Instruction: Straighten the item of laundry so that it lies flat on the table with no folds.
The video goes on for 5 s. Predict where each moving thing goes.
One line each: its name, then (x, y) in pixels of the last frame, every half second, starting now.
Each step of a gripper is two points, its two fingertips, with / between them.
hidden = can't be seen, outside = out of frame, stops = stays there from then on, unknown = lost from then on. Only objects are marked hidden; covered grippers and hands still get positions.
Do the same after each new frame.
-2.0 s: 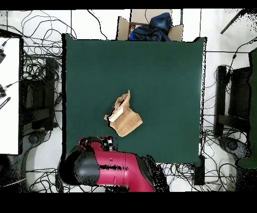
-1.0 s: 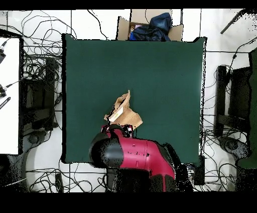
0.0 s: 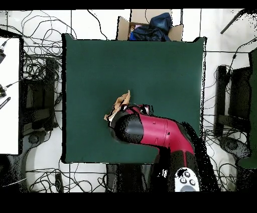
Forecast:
gripper: (133, 105)/(141, 105) (136, 98)/(145, 98) (135, 91)/(143, 91) (127, 81)/(135, 80) (122, 76)/(131, 76) (123, 78)/(131, 78) (123, 78)/(131, 78) (125, 82)/(133, 82) (126, 91)/(133, 91) (124, 100)/(131, 100) (124, 101)/(131, 101)

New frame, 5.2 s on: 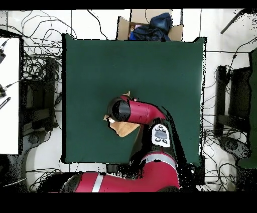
tan towel: (124, 117) (124, 117) (124, 117) (124, 117) (124, 117) (124, 117) (125, 116) (127, 115) (133, 110) (140, 105) (151, 97)
gripper: (125, 100)/(132, 100) (127, 99)/(134, 100) (127, 100)/(134, 101) (127, 100)/(134, 101) (130, 100)/(130, 100) (130, 100)/(130, 100) (130, 99)/(130, 99) (136, 100)/(136, 100) (144, 100)/(144, 100) (156, 99)/(156, 99) (172, 104)/(172, 104)

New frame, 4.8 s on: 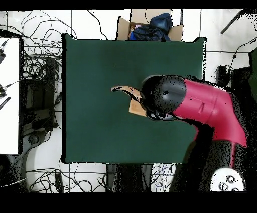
tan towel: (142, 100) (160, 93) (163, 88) (163, 78) (167, 64) (163, 47) (157, 35) (147, 31) (147, 35) (153, 41) (154, 43)
gripper: (167, 103)/(167, 103) (181, 101)/(181, 101) (184, 90)/(184, 90) (184, 70)/(184, 70) (189, 48)/(189, 48) (181, 26)/(181, 26) (172, 13)/(172, 13) (159, 12)/(159, 12) (157, 20)/(157, 20) (168, 29)/(168, 29) (167, 33)/(167, 33)

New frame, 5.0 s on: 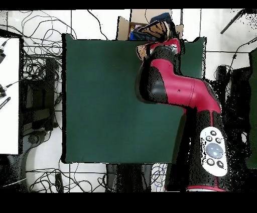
tan towel: (154, 43) (155, 50) (155, 55) (155, 58) (154, 60) (153, 62) (153, 68) (152, 78) (152, 82) (152, 84) (152, 86)
gripper: (167, 33)/(167, 33) (169, 43)/(169, 43) (171, 60)/(171, 60) (168, 71)/(168, 71) (162, 75)/(162, 75) (164, 83)/(164, 83) (158, 97)/(158, 97) (152, 109)/(152, 109) (154, 112)/(154, 112) (156, 112)/(156, 112) (155, 115)/(155, 115)

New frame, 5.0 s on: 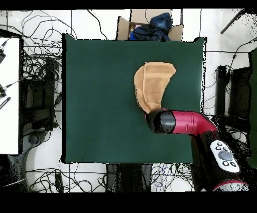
tan towel: (152, 86) (151, 90) (147, 99) (145, 105) (143, 108) (142, 111) (141, 114) (140, 115) stops
gripper: (155, 115)/(155, 115) (149, 120)/(149, 120) (142, 130)/(142, 130) (139, 135)/(139, 135) (138, 137)/(138, 137) (136, 142)/(136, 142) (134, 143)/(134, 143) (129, 146)/(135, 142) (128, 147)/(134, 143) (128, 147)/(134, 143) (128, 144)/(134, 140)

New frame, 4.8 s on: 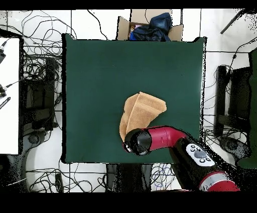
gripper: (128, 145)/(134, 141) (128, 142)/(134, 138) (128, 142)/(133, 137) (130, 140)/(130, 140) (130, 141)/(130, 141) (128, 142)/(132, 139) (127, 143)/(133, 139) (126, 145)/(131, 140) (123, 148)/(128, 144) (122, 150)/(126, 146) (124, 148)/(124, 148)

